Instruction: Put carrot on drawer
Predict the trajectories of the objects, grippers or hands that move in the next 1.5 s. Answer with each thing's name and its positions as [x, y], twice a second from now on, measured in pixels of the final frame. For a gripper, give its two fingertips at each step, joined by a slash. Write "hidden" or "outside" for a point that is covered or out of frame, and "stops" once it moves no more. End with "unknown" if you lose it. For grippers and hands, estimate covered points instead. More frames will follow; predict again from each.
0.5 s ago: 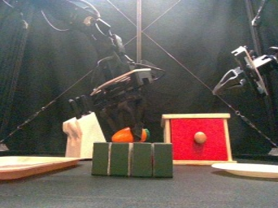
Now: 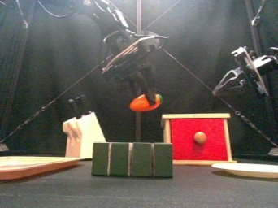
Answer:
orange toy carrot: [146, 102] [168, 99] [176, 106] [183, 111]
left gripper: [152, 105]/[144, 102] [175, 99]/[162, 99] [185, 107]/[171, 106] [193, 113]/[177, 112]

